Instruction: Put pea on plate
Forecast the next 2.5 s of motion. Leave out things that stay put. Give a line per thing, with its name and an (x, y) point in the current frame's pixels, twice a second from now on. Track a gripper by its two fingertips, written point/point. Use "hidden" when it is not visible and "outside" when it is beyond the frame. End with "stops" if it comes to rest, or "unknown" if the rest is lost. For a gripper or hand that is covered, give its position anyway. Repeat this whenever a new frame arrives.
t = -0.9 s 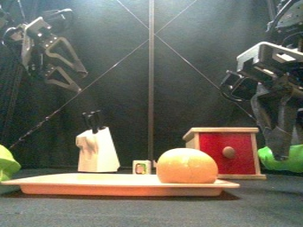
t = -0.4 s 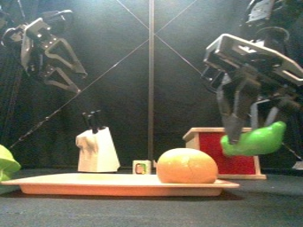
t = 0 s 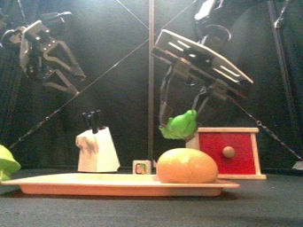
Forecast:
green toy pea pod: (179, 127) (144, 140) (140, 158) (132, 165) (128, 169) (128, 169)
right gripper: (162, 129)/(187, 133) (129, 142)/(154, 150) (125, 159)/(151, 164) (122, 159)/(154, 167) (117, 155)/(152, 165) (114, 149)/(148, 160)

